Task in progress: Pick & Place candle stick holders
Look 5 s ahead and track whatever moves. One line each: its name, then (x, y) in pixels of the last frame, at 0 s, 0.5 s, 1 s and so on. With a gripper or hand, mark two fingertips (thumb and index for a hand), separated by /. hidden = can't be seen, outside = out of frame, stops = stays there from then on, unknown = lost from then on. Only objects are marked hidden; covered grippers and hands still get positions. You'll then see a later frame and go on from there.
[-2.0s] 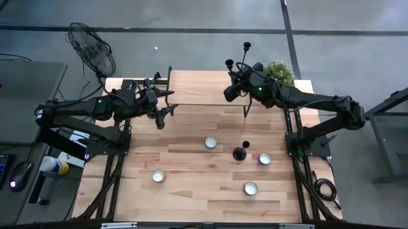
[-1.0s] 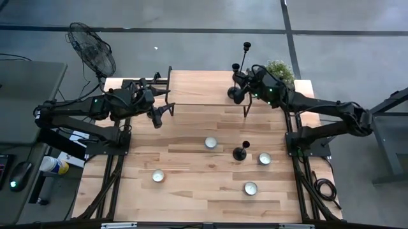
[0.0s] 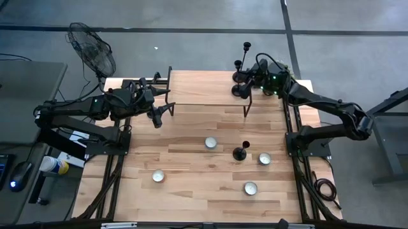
robot's left gripper: (171, 90)/(175, 102) (171, 90)/(175, 102) (171, 90)/(175, 102) (171, 90)/(175, 102) (171, 90)/(175, 102) (171, 90)/(175, 102) (149, 85)/(157, 93) (139, 96)/(147, 103) (144, 105)/(152, 110) stops
robot's right gripper: (236, 72)/(236, 72) (237, 75)/(237, 75) (237, 76)/(238, 76) (238, 80)/(239, 79) (242, 78)/(246, 74) (253, 87)/(258, 82) (257, 93)/(261, 88) (258, 95)/(261, 91) stops

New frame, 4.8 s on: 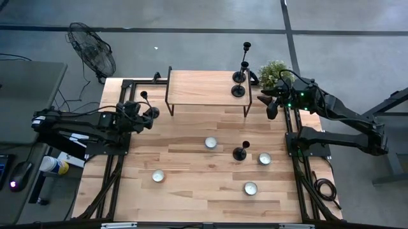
robot's left gripper: (141, 105)/(150, 109) (141, 104)/(151, 110) (140, 100)/(153, 106) (139, 96)/(153, 101) (136, 94)/(150, 98) (141, 90)/(155, 94) (145, 91)/(155, 94) (144, 91)/(151, 92) (145, 92)/(149, 93) (145, 91)/(149, 93) (144, 87)/(149, 88)

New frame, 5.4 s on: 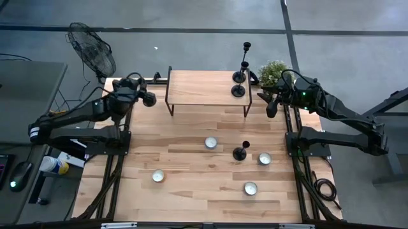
black candlestick holder: (145, 92) (137, 76) (159, 76) (178, 82) (191, 86) (204, 82) (208, 79) (209, 73) (208, 76) (210, 71) (220, 68)
robot's left gripper: (142, 77)/(146, 79) (130, 60)/(136, 62) (155, 59)/(159, 62) (178, 66)/(181, 70) (189, 68)/(192, 73) (205, 65)/(208, 69) (207, 63)/(210, 67) (209, 57)/(212, 60) (209, 60)/(212, 64) (211, 55)/(214, 59) (225, 51)/(228, 56)
robot's right gripper: (257, 93)/(260, 88) (257, 92)/(261, 87) (257, 94)/(260, 89) (245, 99)/(246, 93) (234, 103)/(235, 96) (247, 93)/(250, 87) (240, 97)/(243, 91) (242, 95)/(245, 90) (242, 90)/(247, 85) stops

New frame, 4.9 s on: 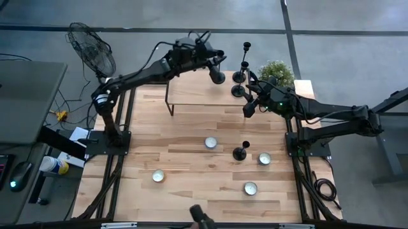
robot's right gripper: (241, 91)/(245, 86) (243, 93)/(247, 88) (250, 104)/(253, 98) stops

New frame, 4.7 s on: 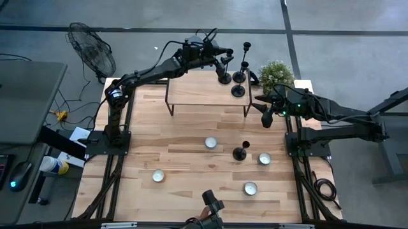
human hand: (210, 214)/(208, 206) (206, 215)/(203, 207) (195, 220)/(192, 212) outside outside outside outside outside outside outside outside
robot's left gripper: (229, 50)/(233, 57) (226, 53)/(230, 60) (218, 56)/(222, 63) (204, 59)/(207, 67) (187, 66)/(190, 75) (171, 77)/(175, 84) (166, 85)/(170, 92) stops
robot's right gripper: (251, 104)/(254, 98) (252, 104)/(255, 99) (252, 104)/(255, 99) (252, 107)/(255, 101) (256, 122)/(258, 117) (260, 135)/(262, 130) (256, 144)/(256, 138) (253, 148)/(253, 141) (251, 156)/(251, 145) (248, 159)/(248, 149) (258, 161)/(258, 151)

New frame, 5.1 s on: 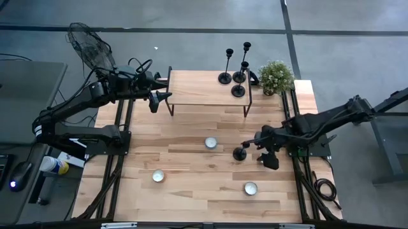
robot's right gripper: (258, 160)/(257, 150) (254, 152)/(254, 141) (252, 160)/(253, 149) (260, 163)/(260, 152) (253, 160)/(252, 149) (253, 164)/(251, 154) (250, 155)/(250, 145) (241, 156)/(242, 146) (241, 151)/(242, 141) (242, 150)/(243, 144) (241, 150)/(241, 145)

